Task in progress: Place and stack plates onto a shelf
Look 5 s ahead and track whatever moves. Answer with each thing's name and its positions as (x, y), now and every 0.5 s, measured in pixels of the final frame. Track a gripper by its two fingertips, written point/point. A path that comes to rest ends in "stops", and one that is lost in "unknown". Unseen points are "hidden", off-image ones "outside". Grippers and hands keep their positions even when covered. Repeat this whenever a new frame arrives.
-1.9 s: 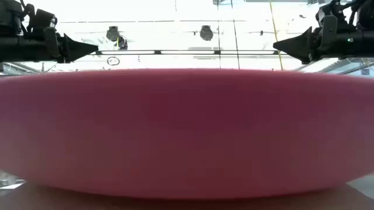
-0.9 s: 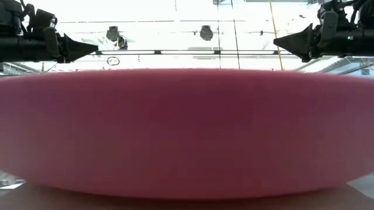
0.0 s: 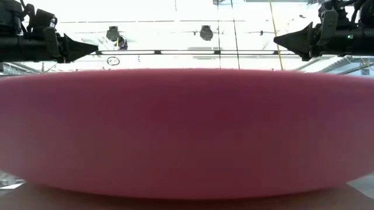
robot's right gripper: (275, 45)/(275, 46) (277, 35)/(277, 36) (275, 41)/(275, 42) (264, 42)/(265, 42) (263, 40)/(263, 40) (263, 40)/(263, 41) (263, 41)/(263, 41) (263, 35)/(264, 36) (263, 36)/(263, 38) stops

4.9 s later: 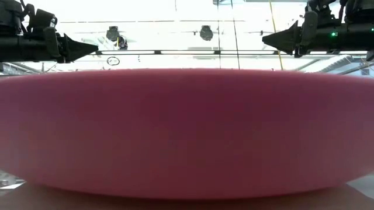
robot's right gripper: (263, 37)/(263, 39) (263, 38)/(263, 41) (262, 42)/(263, 44) (262, 41)/(263, 44) (257, 29)/(257, 32) (260, 60)/(261, 60) (264, 64)/(264, 64) (290, 107)/(292, 105) (294, 128)/(297, 125) (291, 127)/(291, 127) (280, 84)/(280, 84)

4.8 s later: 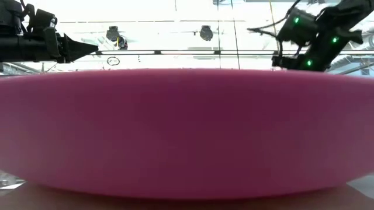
robot's left gripper: (98, 49)/(98, 48) (98, 49)/(98, 48) (98, 49)/(98, 48) (98, 49)/(98, 48) (98, 48)/(98, 48) (98, 49)/(98, 48) (98, 49)/(98, 48) (98, 45)/(98, 45) (87, 8)/(87, 8) (88, 53)/(88, 53) (101, 102)/(101, 102)
robot's right gripper: (279, 103)/(279, 103) (251, 43)/(251, 43) (216, 59)/(216, 59) (209, 76)/(210, 75) (197, 56)/(200, 56) (213, 2)/(213, 6) outside/(227, 2) outside stops

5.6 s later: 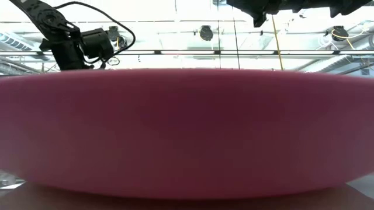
purple plate: hidden hidden hidden hidden (179, 30) (211, 55) (214, 70) hidden hidden hidden hidden
robot's left gripper: (97, 121)/(98, 121) (91, 130)/(94, 133) (97, 121)/(97, 121) (128, 50)/(128, 50) (185, 25)/(185, 25) (210, 53)/(210, 55) (206, 61)/(206, 64) (202, 42)/(204, 51) (164, 2)/outside (132, 24)/(133, 15) (131, 29)/(131, 19)
robot's right gripper: outside outside/(228, 0) outside/(229, 1) outside outside outside outside outside outside outside (246, 10)/(245, 15)

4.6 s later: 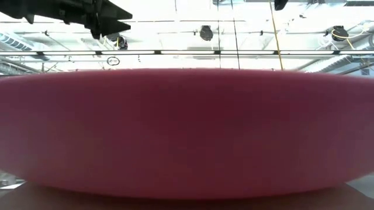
robot's left gripper: (131, 27)/(131, 17) (131, 29)/(131, 19) (131, 29)/(131, 19) (131, 30)/(131, 19) (130, 30)/(131, 19) (131, 34)/(132, 22) (132, 36)/(133, 25) (135, 44)/(137, 34) stops
robot's right gripper: outside (253, 35)/(252, 39) (321, 99)/(319, 100) (334, 121)/(334, 120) (337, 132)/(337, 132) (301, 112)/(301, 114) (308, 130)/(309, 130) (313, 118)/(314, 119) (318, 121)/(319, 121) (330, 134)/(330, 133) (322, 128)/(322, 128)

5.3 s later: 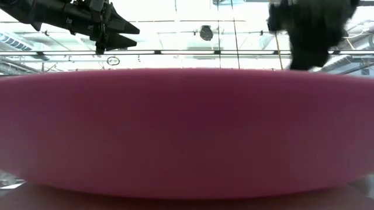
dark grey plate: hidden (236, 15) (226, 37) (217, 62) (217, 70) (218, 73) stops
robot's left gripper: (137, 43)/(138, 31) (137, 41)/(139, 30) (137, 40)/(139, 30) (137, 40)/(139, 30) (137, 40)/(139, 30) (138, 32)/(138, 20) (112, 30)/(102, 17) (34, 63)/outside (32, 108)/outside (17, 129)/outside (9, 105)/(9, 105)
robot's right gripper: (285, 82)/(285, 82) outside (211, 18)/(211, 18) (209, 60)/(209, 60) (208, 63)/(210, 62) (216, 13)/(220, 15) outside outside outside outside outside

